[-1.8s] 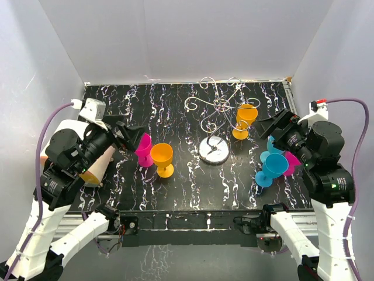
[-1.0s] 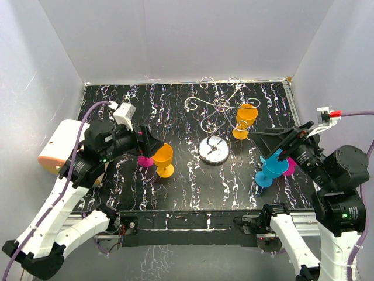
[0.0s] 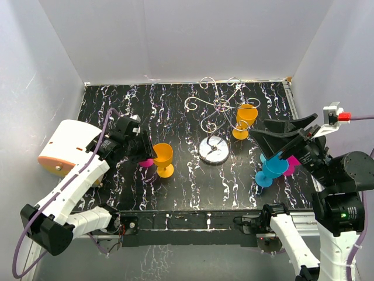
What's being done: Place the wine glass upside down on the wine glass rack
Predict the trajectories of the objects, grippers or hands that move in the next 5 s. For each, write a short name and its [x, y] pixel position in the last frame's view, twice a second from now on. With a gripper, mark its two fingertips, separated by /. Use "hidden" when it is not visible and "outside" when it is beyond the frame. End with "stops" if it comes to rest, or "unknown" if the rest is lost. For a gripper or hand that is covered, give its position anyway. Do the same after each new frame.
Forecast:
orange plastic wine glass: [163, 159] [163, 159] [164, 156] [158, 131] [159, 97] [162, 67] [163, 63] [164, 65] [165, 70] [168, 80] [172, 91]
robot's left gripper: [147, 159]/[156, 156] [149, 156]/[153, 155] [150, 155]/[151, 154] [144, 133]/[145, 133] [129, 97]/[130, 97] [143, 75]/[143, 75] [143, 72]/[143, 72] [144, 74]/[145, 74] [144, 77]/[147, 78] [125, 98]/[140, 100] [125, 101]/[141, 103]
robot's right gripper: [251, 128]/[263, 119] [244, 113]/[255, 107] [244, 107]/[254, 101] [242, 102]/[250, 97] [244, 79]/[247, 84] [219, 66]/[219, 78] [180, 63]/[180, 76] [173, 51]/[173, 58] [174, 52]/[174, 55] [176, 62]/[177, 63] [179, 68]/[180, 67]

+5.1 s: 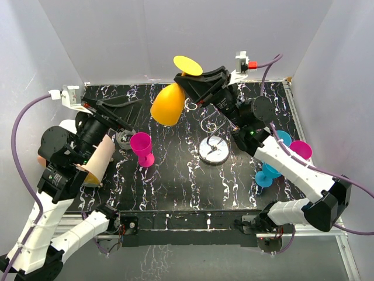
orange plastic wine glass: [174, 94] [167, 111] [168, 115] [168, 117] [165, 114] [157, 104] [165, 95] [175, 90] [186, 90] [196, 91] [203, 95]
robot's left gripper: [128, 96]/[143, 99] [141, 93]/[150, 92] [154, 98]/[157, 91] [155, 101]/[156, 98] [158, 102]/[158, 102] [150, 92]/[150, 91] [160, 83]/[161, 82] [177, 78]/[177, 78] [190, 77]/[190, 77] [198, 78]/[199, 77] [205, 83]/[206, 82]
robot's right gripper: [176, 76]/[177, 74] [162, 102]/[164, 99] [161, 108]/[162, 105] [159, 111]/[160, 107] [158, 113]/[161, 104] [179, 110]/[192, 93] [198, 105]/[210, 95] [205, 113]/[215, 104] [216, 111]/[229, 108] [236, 119]/[251, 119] [244, 120]/[258, 122]

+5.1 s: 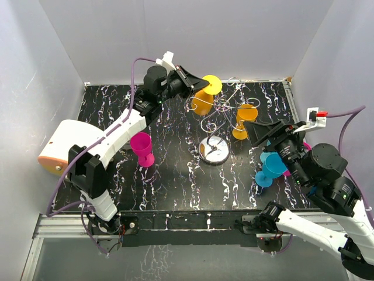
orange plastic wine glass: [205, 96] [204, 91] [200, 90] [199, 94] [202, 97] stops
pink plastic wine glass: [143, 149] [143, 149] [143, 149] [143, 149] [143, 149] [143, 149] [143, 149] [143, 149] [142, 148] [139, 139] [135, 120]
robot's left gripper: [207, 83]/[208, 82] [209, 74]/[209, 73] [203, 76]/[204, 76] [200, 81]/[201, 80] [197, 86]/[200, 83] [170, 90]/[181, 84] [142, 128]/[154, 126] [144, 140]/[153, 139] [147, 143]/[152, 142] [147, 141]/[148, 141] [139, 121]/[139, 121]
robot's right gripper: [244, 121]/[259, 122] [243, 122]/[256, 123] [240, 124]/[254, 125] [239, 125]/[253, 127] [236, 126]/[250, 129] [235, 128]/[249, 131] [217, 135]/[231, 132] [215, 132]/[229, 129] [215, 129]/[228, 126] [209, 125]/[223, 121] [198, 114]/[209, 115]

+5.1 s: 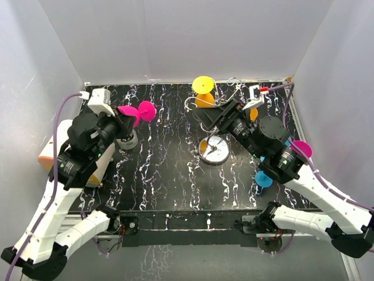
pink plastic wine glass: [134, 115] [128, 91] [131, 81] [135, 82] [138, 85] [145, 88] [156, 104] [158, 119] [156, 126] [153, 125] [148, 124]
robot's left gripper: [134, 117]/[135, 117] [127, 96]/[128, 96] [132, 92]/[133, 92] [133, 92]/[134, 92] [135, 96]/[135, 97] [130, 99]/[138, 105] [124, 113]/[136, 120] [121, 104]/[127, 105] [141, 107]/[145, 100] [143, 110]/[144, 108] [142, 110]/[142, 109]
robot's right gripper: [194, 108]/[204, 110] [174, 90]/[178, 98] [156, 73]/[157, 83] [153, 69]/[154, 79] [151, 72]/[151, 74] [158, 74]/[158, 75] [168, 85]/[169, 84] [162, 110]/[163, 109] [152, 120]/[153, 118] [150, 119]/[150, 117] [144, 119]/[145, 117]

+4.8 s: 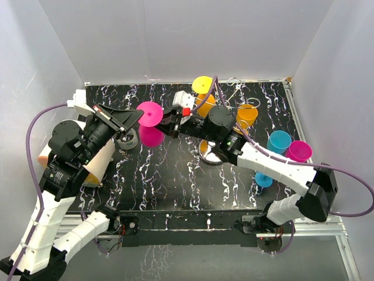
pink plastic wine glass: [151, 125] [142, 121] [144, 121] [170, 123] [185, 123] [190, 119] [195, 115] [192, 108] [187, 108] [186, 113] [188, 117]
robot's left gripper: [143, 111]/[143, 111] [135, 109]/[136, 109] [140, 108]/[140, 108] [169, 111]/[169, 110] [184, 109]/[184, 109] [189, 103]/[189, 102] [192, 97]/[193, 97] [191, 92]/[191, 92] [183, 92]/[184, 92] [183, 99]/[183, 99] [186, 102]/[186, 102]
robot's right gripper: [145, 120]/[146, 118] [145, 131]/[151, 113] [176, 135]/[183, 114] [195, 138]/[204, 121] [212, 138]/[220, 121] [216, 136]/[224, 121] [217, 137]/[226, 122] [217, 136]/[226, 121] [213, 136]/[222, 122] [207, 135]/[217, 122] [210, 129]/[222, 121]

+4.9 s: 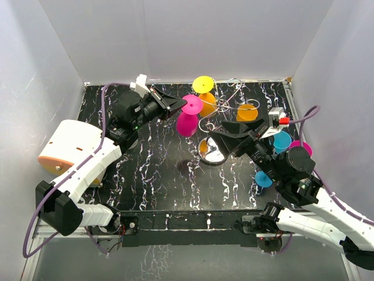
blue plastic wine glass: [272, 169] [272, 169] [272, 169] [272, 169] [272, 169] hidden hidden hidden [271, 169] [264, 167] [252, 163]
robot's left gripper: [186, 101]/[186, 101] [186, 105]/[188, 102] [180, 113]/[184, 108] [145, 117]/[156, 112] [120, 120]/[136, 115] [118, 117]/[135, 112] [121, 117]/[138, 112] [121, 117]/[138, 113] [120, 116]/[137, 111] [129, 126]/[146, 121] [144, 133]/[161, 129]
robot's right gripper: [210, 130]/[221, 122] [221, 124]/[232, 120] [226, 125]/[237, 123] [247, 127]/[259, 132] [259, 134]/[273, 142] [253, 148]/[267, 158] [253, 150]/[268, 160] [262, 147]/[273, 154] [264, 154]/[268, 158] [263, 156]/[264, 157] [251, 144]/[252, 144]

